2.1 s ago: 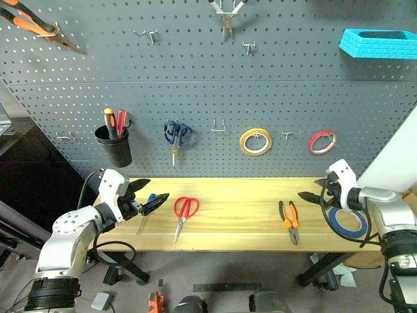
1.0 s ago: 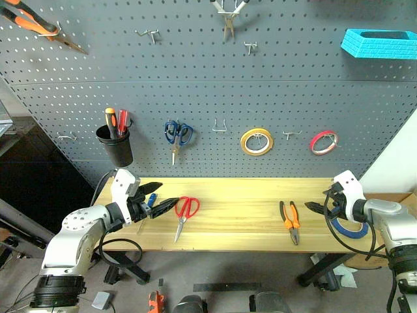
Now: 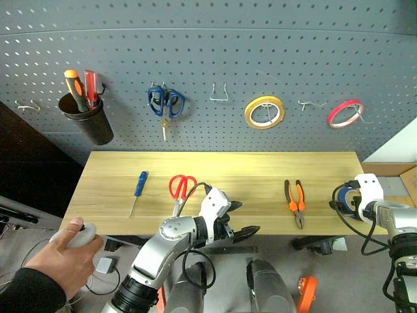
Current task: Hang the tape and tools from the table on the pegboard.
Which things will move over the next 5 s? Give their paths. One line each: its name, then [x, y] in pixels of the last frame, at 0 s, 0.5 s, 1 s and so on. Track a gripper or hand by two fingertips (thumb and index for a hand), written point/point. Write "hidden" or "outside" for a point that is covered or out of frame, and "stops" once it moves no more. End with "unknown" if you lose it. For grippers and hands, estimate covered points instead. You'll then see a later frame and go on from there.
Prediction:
blue tape roll: [356, 203] [357, 198] [356, 196] [345, 178] [335, 142] [306, 129] [291, 128] [276, 131] [283, 128] [290, 125] [302, 119]
orange and black pliers: [296, 203] [296, 198] [298, 198] [298, 201] [287, 209] [278, 209] [279, 209] [279, 209] [285, 208] [290, 207] [297, 205]
red scissors: [180, 194] [179, 189] [179, 188] [180, 195] [177, 214] [171, 219] [172, 219] [172, 220] [176, 212] [181, 205] [185, 197]
blue screwdriver: [139, 191] [136, 185] [136, 185] [139, 190] [136, 206] [130, 215] [130, 215] [131, 215] [135, 208] [140, 201] [144, 192]
white handheld controller: [73, 238] [94, 235] [60, 238] hidden hidden hidden hidden hidden hidden hidden hidden
left gripper: [244, 203]/[260, 227] [247, 202]/[265, 226] [242, 200]/[260, 224] [226, 183]/[241, 206] [218, 165]/[235, 185] [210, 164]/[229, 181] [207, 165]/[227, 182] [205, 166]/[227, 182] [201, 180]/[222, 197] [198, 194]/[217, 213] [200, 207]/[220, 228]
right gripper: [330, 203]/[352, 198] [332, 201]/[353, 196] [338, 198]/[350, 195] [328, 181]/[335, 179] [318, 147]/[322, 144] [289, 136]/[295, 134] [276, 137]/[281, 134] [263, 141]/[270, 137] [267, 164]/[278, 155] [272, 188]/[286, 173] [276, 197]/[293, 180]
human hand: [78, 220]/[102, 239] [102, 218]/[119, 239] [64, 219]/[91, 242] outside outside outside outside outside outside outside [0, 196]/[12, 207]

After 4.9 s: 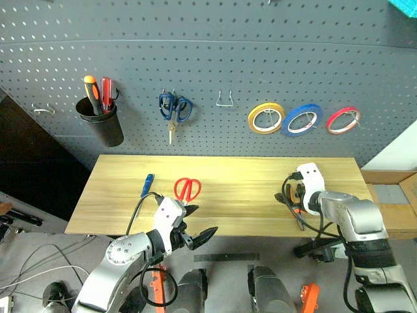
blue tape roll: [302, 120] [304, 113] [306, 108] [304, 107] [304, 111] [301, 131] [296, 132] [291, 125] [299, 113] [303, 109] [304, 109]
orange and black pliers: [296, 206] [298, 202] [298, 198] [295, 198] [278, 192] [220, 152] [215, 109] [206, 69] [199, 41] [209, 38] [219, 49]
red scissors: [186, 198] [183, 194] [180, 192] [179, 190] [180, 193] [187, 203] [185, 204] [180, 204] [179, 195] [180, 191] [181, 190]
blue screwdriver: [145, 193] [141, 190] [137, 188] [135, 187] [137, 189] [147, 199] [145, 201] [140, 201] [137, 192] [138, 188] [139, 187]
left gripper: [199, 206]/[218, 227] [207, 210]/[226, 233] [212, 212]/[231, 236] [212, 211]/[232, 234] [202, 199]/[224, 219] [175, 164]/[200, 177] [174, 157]/[201, 169] [160, 149]/[190, 158] [159, 154]/[190, 163] [160, 156]/[192, 165] [161, 156]/[193, 166]
right gripper: [274, 196]/[291, 177] [284, 201]/[302, 190] [288, 203]/[306, 198] [288, 204]/[301, 202] [275, 201]/[284, 198] [219, 168]/[227, 158] [210, 125]/[220, 117] [199, 86]/[210, 82] [190, 58]/[202, 54] [197, 53]/[211, 52] [206, 63]/[221, 62]
human hand: [0, 194]/[12, 205] [0, 201]/[14, 216] [0, 203]/[19, 219] [0, 212]/[13, 230] outside outside outside outside outside outside outside

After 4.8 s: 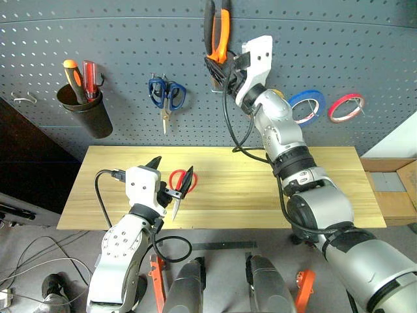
blue tape roll: [304, 109] [304, 109] [303, 108] [301, 107] [299, 108] [299, 109] [298, 110] [296, 111] [298, 113] [301, 117] [299, 118]
orange and black pliers: [218, 44] [220, 56] [220, 70] [218, 77] [217, 78] [219, 79] [218, 79] [217, 81] [220, 84] [225, 87] [224, 88]
red scissors: [181, 190] [181, 190] [180, 190] [178, 191] [178, 191] [179, 192] [179, 193] [179, 197] [168, 170] [150, 122] [159, 121]
left gripper: [161, 156]/[193, 166] [161, 156]/[193, 166] [161, 153]/[192, 163] [152, 160]/[182, 169] [150, 177]/[178, 186] [156, 193]/[181, 201] [161, 197]/[180, 201] [169, 202]/[178, 204] [163, 180]/[169, 180] [148, 135]/[155, 136] [158, 132]/[163, 133]
right gripper: [205, 58]/[219, 57] [209, 71]/[223, 69] [208, 76]/[230, 68] [219, 95]/[248, 79] [227, 148]/[252, 129] [226, 191]/[245, 172] [226, 193]/[246, 175] [226, 189]/[247, 172] [227, 182]/[247, 164] [227, 173]/[246, 155] [226, 171]/[245, 153]

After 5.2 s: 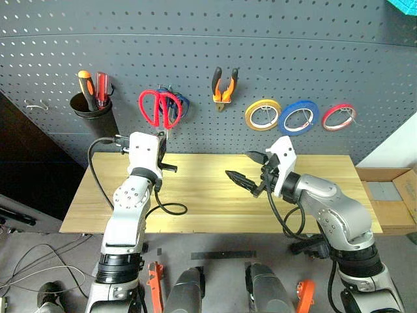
blue tape roll: [298, 118] [299, 118] [296, 117] [291, 115] [295, 115] [298, 114] [301, 112] stops
orange and black pliers: [223, 89] [223, 89] [221, 89] [216, 89] [219, 86] [222, 84] [224, 80] [222, 77] [222, 77] [221, 76] [224, 78]
red scissors: [162, 121] [169, 122] [166, 124] [159, 119] [161, 116] [162, 113] [163, 110] stops
blue screwdriver: hidden hidden hidden [137, 194] [138, 192] [138, 189] [137, 187] [136, 186] [136, 186] [137, 188] [141, 160]
left gripper: [161, 132]/[166, 133] [167, 132]/[172, 134] [164, 133]/[170, 134] [121, 166]/[150, 169] [116, 169]/[143, 172] [111, 171]/[136, 175] [114, 172]/[136, 177] [124, 176]/[145, 180] [128, 180]/[147, 183] [136, 183]/[141, 185] [139, 160]/[147, 162]
right gripper: [225, 171]/[244, 153] [218, 138]/[244, 121] [214, 133]/[241, 114] [212, 132]/[238, 113] [209, 139]/[235, 120] [206, 146]/[231, 128] [205, 149]/[229, 131] [205, 149]/[229, 130] [208, 145]/[233, 128] [208, 143]/[233, 126] [207, 133]/[229, 111]

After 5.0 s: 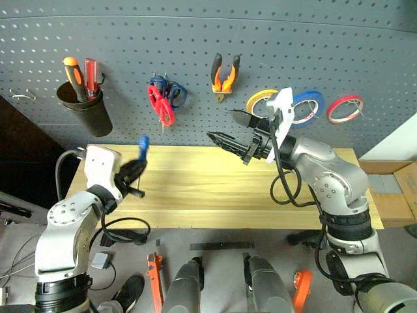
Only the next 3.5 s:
blue tape roll: [303, 110] [296, 131] [285, 134] [278, 134] [274, 136] [272, 136] [278, 140] [273, 142]
orange and black pliers: [224, 78] [227, 104] [216, 110] [211, 112] [208, 114] [207, 115] [215, 117] [209, 120]
red scissors: [162, 108] [174, 124] [168, 132] [163, 134] [160, 137] [160, 138] [167, 139] [164, 143]
blue screwdriver: [141, 160] [98, 72] [88, 67] [76, 73] [85, 98] [104, 125] [117, 131] [114, 136]
left gripper: [139, 160]/[147, 162] [96, 75]/[106, 74] [85, 69]/[94, 68] [74, 76]/[84, 75] [83, 101]/[91, 99] [74, 106]/[99, 99] [128, 136]/[159, 139] [144, 173]/[171, 176]
right gripper: [207, 133]/[229, 111] [166, 127]/[187, 95] [166, 112]/[191, 83] [174, 135]/[195, 106] [173, 136]/[194, 106] [173, 138]/[192, 109] [208, 134]/[227, 113] [257, 167]/[279, 157]

